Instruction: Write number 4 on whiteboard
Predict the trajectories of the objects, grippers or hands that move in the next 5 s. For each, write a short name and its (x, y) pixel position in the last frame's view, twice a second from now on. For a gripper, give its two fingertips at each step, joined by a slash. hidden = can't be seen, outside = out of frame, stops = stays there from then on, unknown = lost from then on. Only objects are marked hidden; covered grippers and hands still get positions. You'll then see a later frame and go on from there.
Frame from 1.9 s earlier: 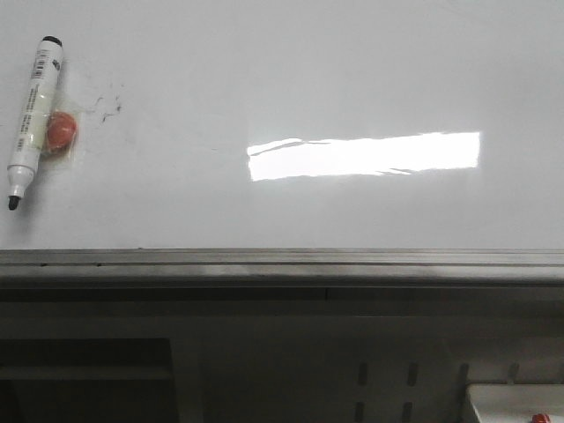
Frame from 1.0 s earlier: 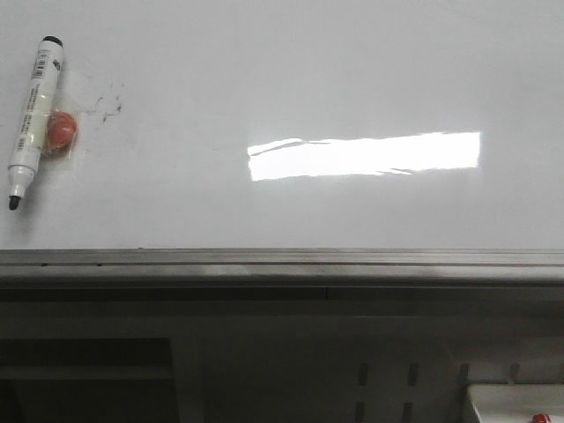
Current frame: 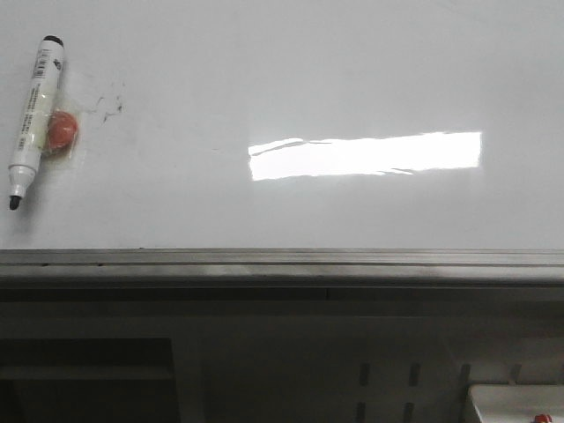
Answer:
white marker with red magnet: (37, 122) (37, 122) (37, 122) (37, 122) (37, 122) (46, 120) (71, 91) (102, 48) (117, 48) (136, 47) (157, 19)
robot's left gripper: outside outside outside outside (6, 81)/(52, 81) (47, 151)/(88, 149) (75, 148)/(86, 151) (123, 53)/(129, 68) (132, 60)/(138, 77) (131, 61)/(138, 84) outside/(37, 5)
robot's right gripper: outside outside outside outside outside outside outside outside/(367, 16) outside outside outside

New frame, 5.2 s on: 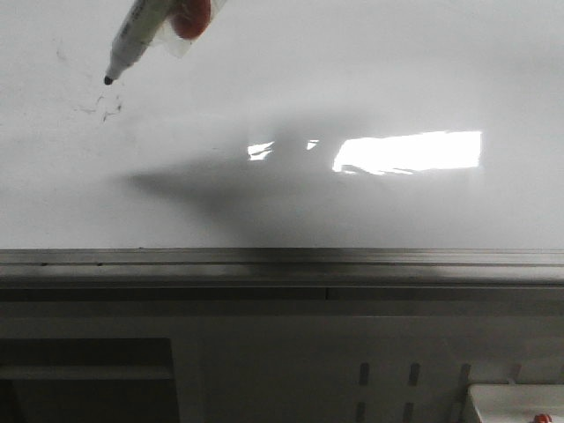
white marker with red magnet: (162, 2) (157, 2) (154, 38) (191, 59) (228, 38) (193, 20) (198, 63) (156, 91) (93, 90) (57, 116) (21, 143)
robot's left gripper: outside outside outside outside outside outside outside outside (95, 61)/(128, 103) (113, 85)/(121, 97) (53, 141)/(65, 139)
robot's right gripper: outside outside outside (155, 36)/(170, 34) (249, 6)/(263, 6) outside (186, 95)/(201, 92) (137, 25)/(156, 24) (71, 19)/(95, 19) (62, 13)/(87, 14) outside

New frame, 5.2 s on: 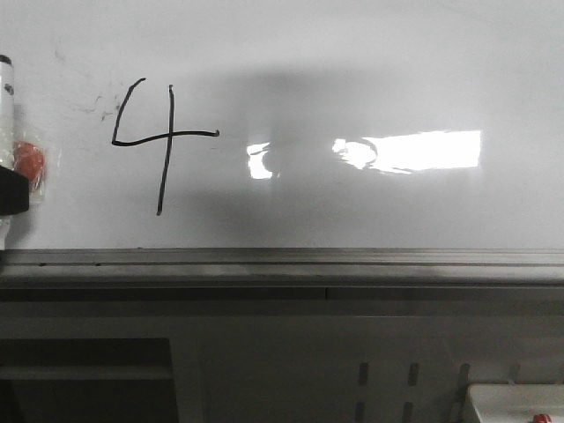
white marker with red magnet: (7, 153) (15, 147) (22, 142) stops
robot's left gripper: (30, 180)/(43, 174) (53, 160)/(66, 155) (34, 148)/(81, 128) outside stops

